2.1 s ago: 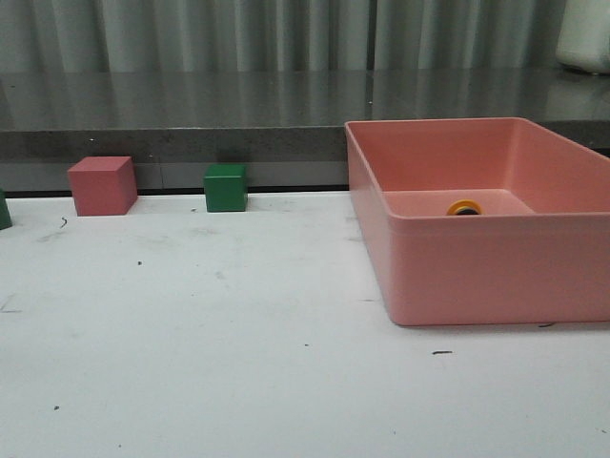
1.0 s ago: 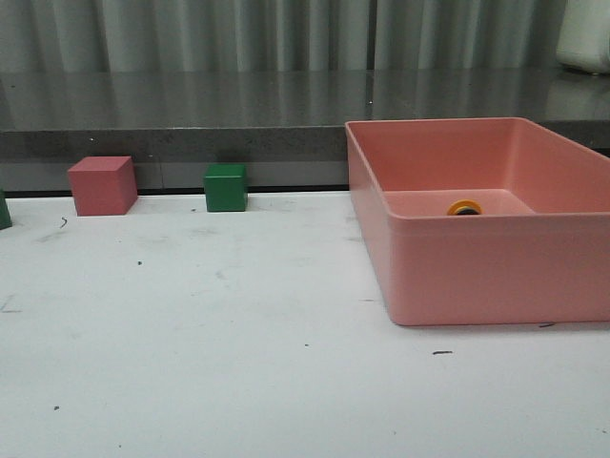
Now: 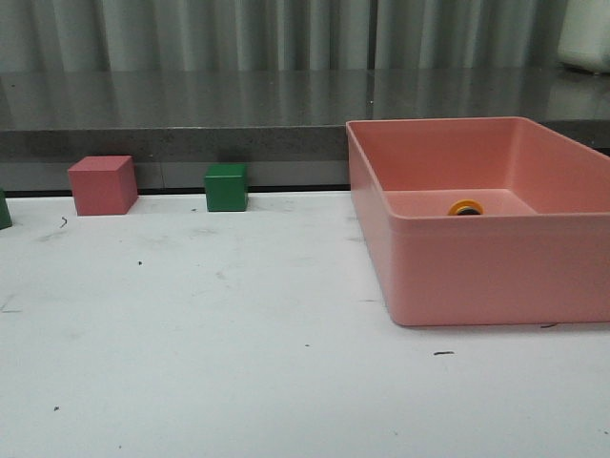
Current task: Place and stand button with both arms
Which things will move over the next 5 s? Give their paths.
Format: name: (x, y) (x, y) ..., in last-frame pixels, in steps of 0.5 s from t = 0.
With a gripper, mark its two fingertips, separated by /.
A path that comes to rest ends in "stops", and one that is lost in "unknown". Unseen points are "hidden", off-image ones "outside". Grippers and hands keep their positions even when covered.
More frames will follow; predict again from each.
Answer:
yellow-capped push button: (470, 234) (470, 234) (470, 234) (470, 234) (470, 234) (470, 234) (471, 207) (475, 103) (258, 94) (209, 165) (206, 249)
robot's right gripper: outside outside outside outside (473, 97)/(544, 108) (442, 205)/(503, 214) (456, 242)/(491, 247) (453, 118)/(491, 124) (216, 76)/(263, 90) (155, 229)/(201, 236) (179, 289)/(221, 294)

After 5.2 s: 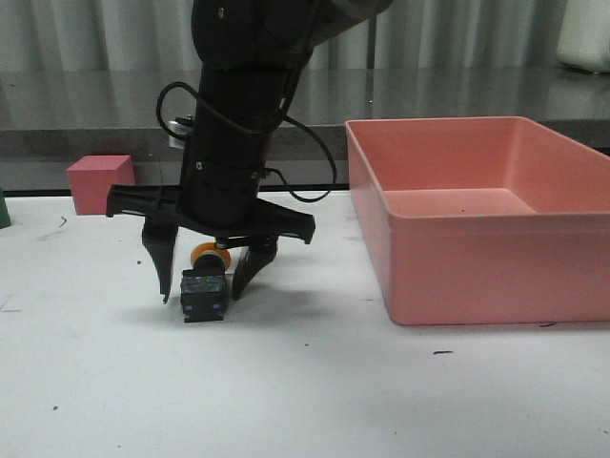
robot's left gripper: outside outside outside outside outside outside outside (28, 92)/(100, 79) (144, 229)/(209, 224) (184, 282)/(243, 279) (201, 281)/(234, 279)
robot's right gripper: (172, 285)/(225, 292) (152, 141)/(183, 149) (296, 21)/(296, 21) outside outside outside stops

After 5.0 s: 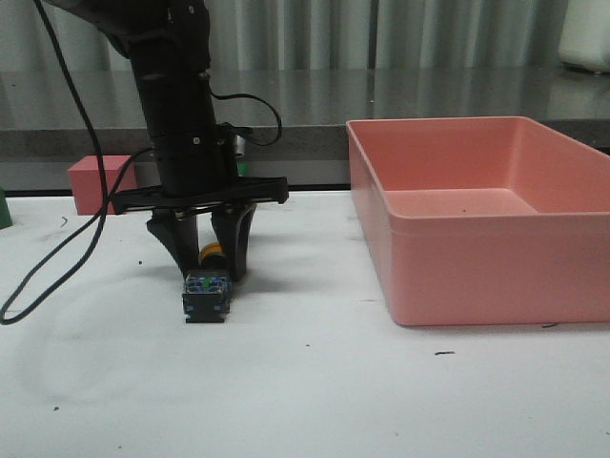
yellow-capped push button: (208, 282) (194, 242) (180, 201) (175, 208) (176, 238) (178, 246) (178, 244) (168, 248) stops
robot's left gripper: (200, 281)/(235, 279) (196, 244)/(227, 243) (175, 153)/(205, 153) (166, 169)/(194, 171) (172, 215)/(200, 218) (174, 229)/(201, 232) (175, 221)/(203, 224) (168, 219)/(211, 224) (166, 214)/(211, 219) (139, 176)/(188, 177) (111, 90)/(115, 90)

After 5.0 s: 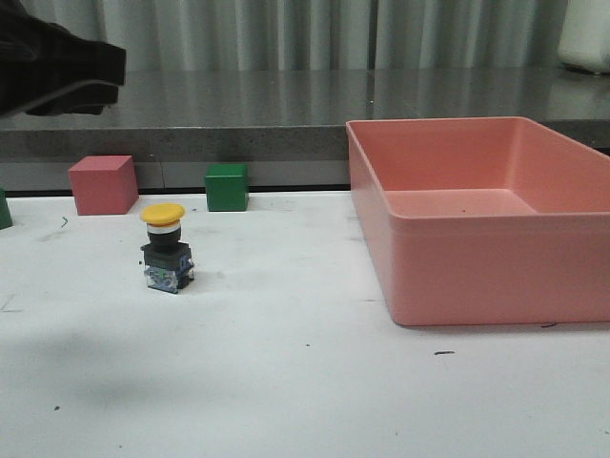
robot's left gripper: (113, 90)/(119, 90) outside outside stops

